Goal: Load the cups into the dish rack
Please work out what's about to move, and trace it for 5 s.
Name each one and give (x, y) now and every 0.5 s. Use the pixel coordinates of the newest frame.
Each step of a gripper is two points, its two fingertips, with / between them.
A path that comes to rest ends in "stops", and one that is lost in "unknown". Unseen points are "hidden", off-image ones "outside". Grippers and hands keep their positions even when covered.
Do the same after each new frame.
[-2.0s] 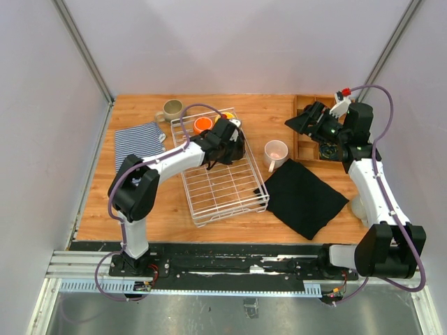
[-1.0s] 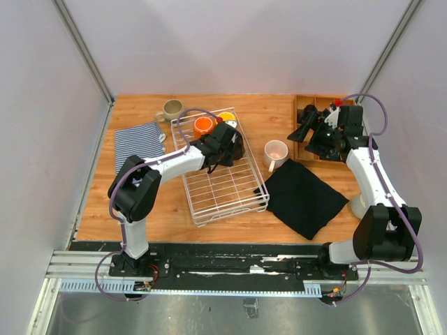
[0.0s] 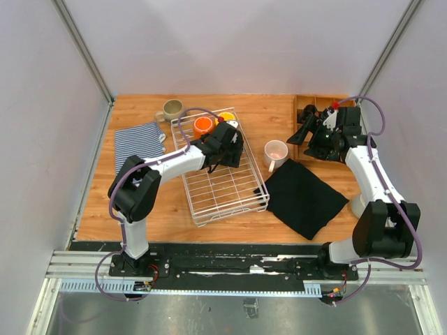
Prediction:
pink mug: (275, 154) (275, 154) (275, 154) (275, 154) (275, 154) (275, 154) (273, 152) (273, 141) (261, 100) (243, 97) (237, 101)
robot's left gripper: (222, 158)/(238, 162) (217, 149)/(237, 153) (212, 138)/(219, 139) (218, 140)/(224, 140) (216, 139)/(223, 139) (195, 127)/(211, 125) (197, 138)/(215, 135) (215, 148)/(231, 143) (230, 136)/(240, 130) (239, 123)/(246, 119) (244, 122)/(246, 117)
robot's right gripper: (289, 141)/(304, 152) (297, 149)/(309, 158) (295, 149)/(306, 160) (294, 148)/(305, 160) (290, 153)/(301, 164) (283, 155)/(292, 163) (281, 159)/(282, 159) (282, 148)/(283, 148) (267, 104)/(267, 105) (247, 104)/(247, 105) (237, 108)/(237, 109)

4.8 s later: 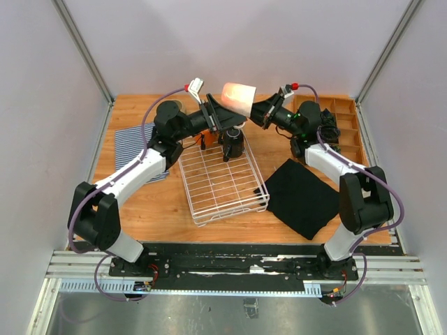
pink mug: (238, 100) (236, 102) (236, 104) (220, 112) (209, 132) (209, 144) (212, 149) stops
robot's left gripper: (242, 122)/(246, 118) (244, 122)/(245, 118) (244, 122)/(244, 121) (230, 131)/(231, 130) (203, 153)/(206, 153) (200, 160)/(203, 160) (206, 165)/(209, 165) (208, 167)/(211, 167) (206, 164)/(217, 166) (202, 158)/(220, 160) (198, 141)/(218, 142)
robot's right gripper: (240, 107)/(240, 108) (237, 108)/(237, 109) (238, 110)/(238, 110) (251, 123)/(251, 130) (261, 128)/(264, 135) (265, 129)/(268, 135) (270, 128)/(273, 135) (271, 129)/(274, 135) (271, 129)/(274, 135) (273, 135)/(277, 141) (289, 145)/(300, 154)

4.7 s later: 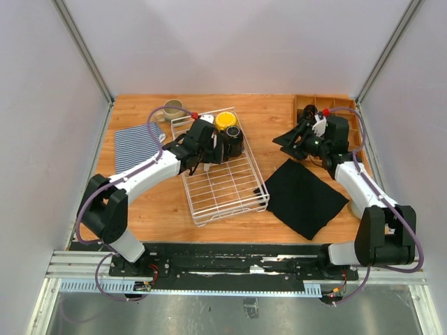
white speckled mug: (363, 208) (363, 208) (363, 208) (363, 208) (363, 208) (359, 201) (349, 166) (306, 122) (268, 101) (255, 99) (251, 100)
robot's left gripper: (200, 154)/(219, 155) (195, 128)/(217, 129) (200, 134)/(221, 136) (199, 136)/(219, 139) (199, 136)/(219, 139) (198, 135)/(219, 138) (217, 138)/(235, 139) (245, 138)/(256, 139) (250, 127)/(258, 128) (254, 118)/(259, 117) (257, 124)/(260, 120)
robot's right gripper: (274, 140)/(281, 148) (310, 160)/(324, 170) (343, 180)/(359, 191) (352, 193)/(369, 203) (347, 194)/(363, 203) (350, 198)/(352, 198) (349, 157)/(350, 158) (307, 105)/(307, 106) (276, 90)/(275, 91) (263, 88)/(262, 89) (257, 91)/(256, 92)

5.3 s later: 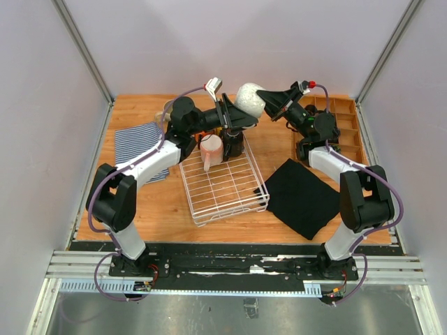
white speckled mug: (249, 101) (249, 102) (246, 105) (240, 117) (242, 152) (242, 162) (241, 167) (242, 167) (242, 166) stops
robot's left gripper: (256, 124)/(258, 119) (254, 124)/(255, 121) (252, 126)/(252, 125) (244, 139)/(246, 138) (240, 172)/(243, 172) (236, 181)/(240, 182) (232, 184)/(235, 185) (232, 185)/(236, 186) (235, 183)/(239, 184) (235, 181)/(246, 185) (229, 180)/(242, 184)
robot's right gripper: (256, 93)/(255, 94) (255, 94)/(254, 95) (253, 97)/(250, 101) (264, 111)/(261, 118) (287, 116)/(297, 126) (291, 123)/(301, 134) stops

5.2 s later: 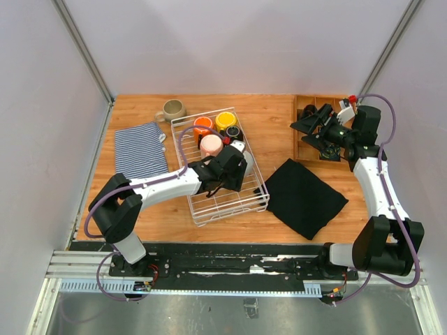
robot's left gripper: (229, 180)/(241, 184) (235, 180)/(239, 182) (230, 179)/(244, 186) (228, 177)/(243, 184) (213, 145)/(229, 148) (159, 115)/(173, 110) (160, 109)/(173, 105) (156, 98)/(166, 96) (162, 104)/(171, 103) (163, 108)/(172, 107) (165, 111)/(165, 111)
robot's right gripper: (292, 125)/(302, 137) (292, 126)/(301, 138) (292, 126)/(301, 138) (292, 127)/(301, 140) (291, 127)/(300, 140) (290, 128)/(299, 140) (289, 130)/(298, 143) stops

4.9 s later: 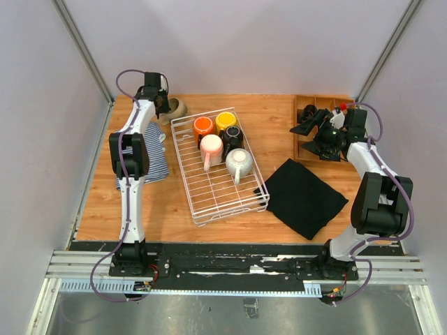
beige glazed mug: (174, 110) (171, 113) (171, 91) (178, 93) (188, 107) (194, 110) (199, 111) (198, 111) (197, 111) (199, 108) (195, 111)
robot's left gripper: (165, 111)/(166, 111) (163, 116)/(163, 116) (161, 91)/(162, 91) (172, 104)/(172, 103) (194, 123)/(194, 122) (198, 120)/(198, 120) (202, 121)/(202, 120) (201, 120)/(201, 115) (190, 113)/(192, 109) (191, 111)/(192, 111) (186, 115)/(186, 115)
robot's right gripper: (291, 130)/(301, 145) (292, 126)/(301, 139) (285, 114)/(292, 123) (239, 122)/(242, 118) (215, 136)/(214, 130) (209, 135)/(207, 129) (204, 131)/(203, 130) (203, 129)/(203, 129) (202, 131)/(201, 131) (202, 130)/(202, 130) (200, 130)/(198, 131)

